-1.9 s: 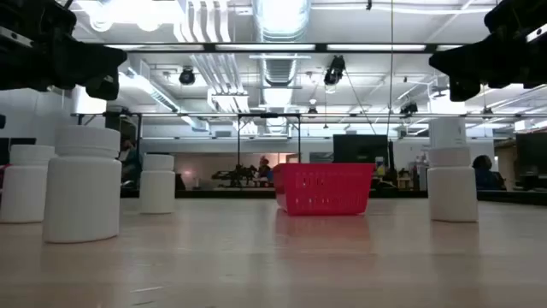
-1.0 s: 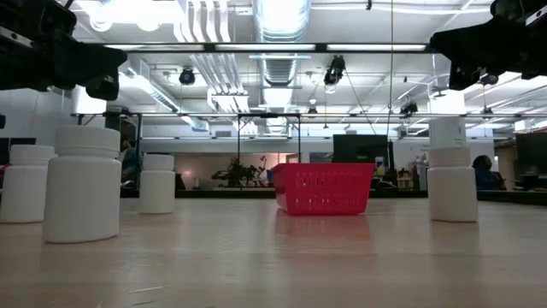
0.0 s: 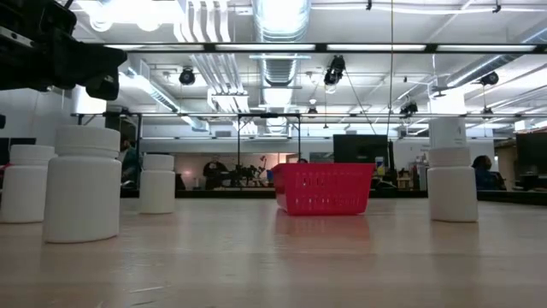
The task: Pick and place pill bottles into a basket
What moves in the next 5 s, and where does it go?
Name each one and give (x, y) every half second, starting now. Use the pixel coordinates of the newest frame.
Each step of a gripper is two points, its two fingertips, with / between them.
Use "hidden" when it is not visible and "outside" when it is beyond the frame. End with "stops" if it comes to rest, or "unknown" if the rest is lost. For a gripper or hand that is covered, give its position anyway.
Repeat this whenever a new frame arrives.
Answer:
robot's right gripper: outside outside outside (408, 8)/(406, 9) (414, 58)/(411, 59) (417, 71)/(410, 74) (426, 74)/(407, 80) (448, 65)/(418, 80) (464, 94)/(427, 106) (458, 114)/(421, 123) (459, 131)/(421, 138)

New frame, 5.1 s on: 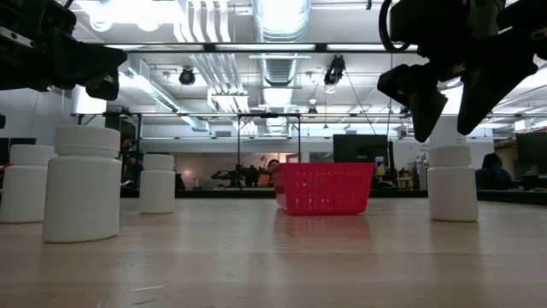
white pill bottle: (452, 184) (453, 184) (456, 184) (443, 172) (410, 143) (377, 114) (350, 119) (328, 150) (322, 159) (326, 163) (330, 166)
robot's right gripper: (458, 132)/(421, 139) (465, 147)/(426, 153) (470, 158)/(431, 163) (461, 163)/(429, 165) (444, 149)/(422, 152) (394, 92)/(378, 98) (349, 103)/(341, 106) (322, 137)/(316, 138) (319, 142)/(313, 143) (324, 149)/(318, 149) (328, 150)/(321, 150)

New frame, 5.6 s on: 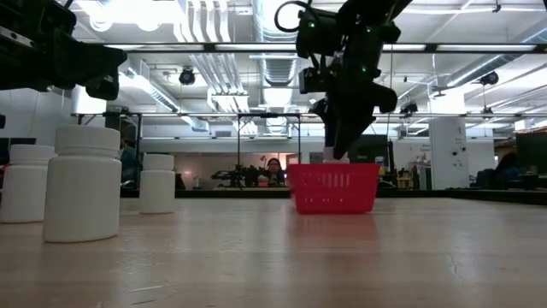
white pill bottle: (336, 170) (337, 175) (339, 179) (339, 182) (339, 183) (339, 184) (339, 184) (334, 185) (326, 187) (316, 171) (288, 98)
robot's right gripper: (335, 158)/(328, 157) (338, 162)/(330, 159) (338, 162)/(330, 159) (338, 162)/(330, 159) (333, 158)/(330, 160) (319, 148)/(330, 154) (321, 146)/(333, 154) (339, 182)/(352, 185) (314, 201)/(328, 203) (312, 181)/(321, 183) (264, 90)/(271, 94)

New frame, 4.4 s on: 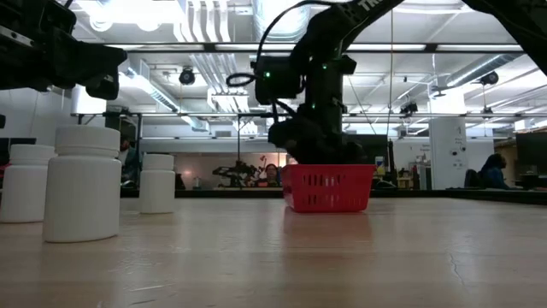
white pill bottle: (322, 187) (292, 106) (273, 63) (253, 21) (248, 61) (253, 74) (259, 77) (265, 86) (270, 93) stops
robot's left gripper: (124, 63)/(124, 63) (124, 63)/(124, 63) (124, 63)/(124, 63) (124, 58)/(124, 58) (127, 64)/(127, 64) (150, 84)/(133, 70) (168, 75)/(147, 57) (223, 87)/(207, 73) (250, 92)/(240, 76) (264, 82)/(256, 64) (279, 97)/(274, 81)
robot's right gripper: (313, 197)/(323, 199) (286, 113)/(293, 115) (238, 38)/(243, 45) (240, 24)/(241, 34) (240, 69)/(240, 79) (249, 81)/(249, 92) (254, 82)/(252, 93) (264, 98)/(263, 107) (269, 105)/(267, 113) (266, 102)/(264, 109) (266, 102)/(264, 109)

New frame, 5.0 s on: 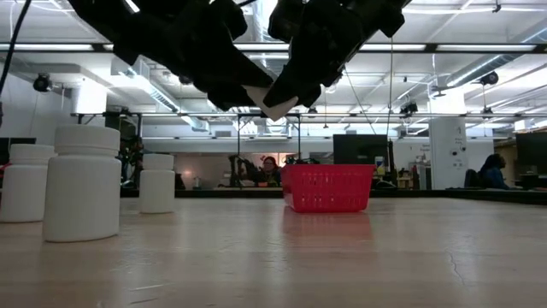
white pill bottle: (268, 91) (268, 90) (268, 91) (258, 89) (253, 94) (258, 105) (277, 123) (294, 142) (294, 143) (291, 148) (292, 163)
robot's left gripper: (279, 99)/(274, 83) (278, 94)/(275, 81) (276, 96)/(273, 85) (267, 90)/(263, 81) (261, 98)/(257, 88) (264, 106)/(263, 99) (283, 127)/(284, 124) (297, 144)/(299, 145) (297, 144)/(298, 146) (292, 146)/(293, 149) (293, 166)/(294, 170)
robot's right gripper: (266, 102)/(264, 109) (266, 101)/(264, 108) (267, 102)/(266, 111) (277, 105)/(274, 116) (287, 110)/(291, 112) (295, 80)/(298, 83) (309, 50)/(311, 52) stops

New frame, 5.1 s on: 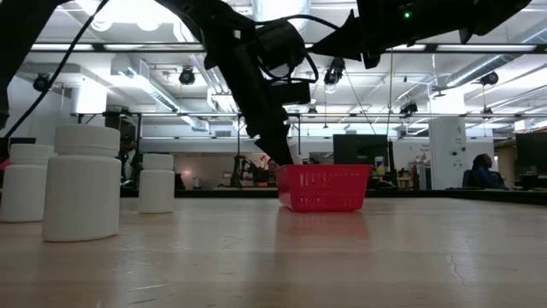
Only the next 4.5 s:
robot's left gripper: (293, 167)/(294, 171) (291, 166)/(292, 171) (290, 164)/(292, 170) (287, 162)/(289, 167) (289, 159)/(291, 165) (295, 151)/(298, 156) (296, 152)/(299, 157) (293, 156)/(295, 160) (285, 160)/(287, 164) (295, 147)/(298, 150)
robot's right gripper: (313, 49)/(313, 49) (313, 49)/(313, 49) (313, 49)/(313, 49) (313, 50)/(313, 50) (313, 50)/(313, 50) (313, 50)/(313, 50) (313, 50)/(313, 50) (313, 50)/(313, 50) (313, 51)/(313, 51) (318, 39)/(318, 39)

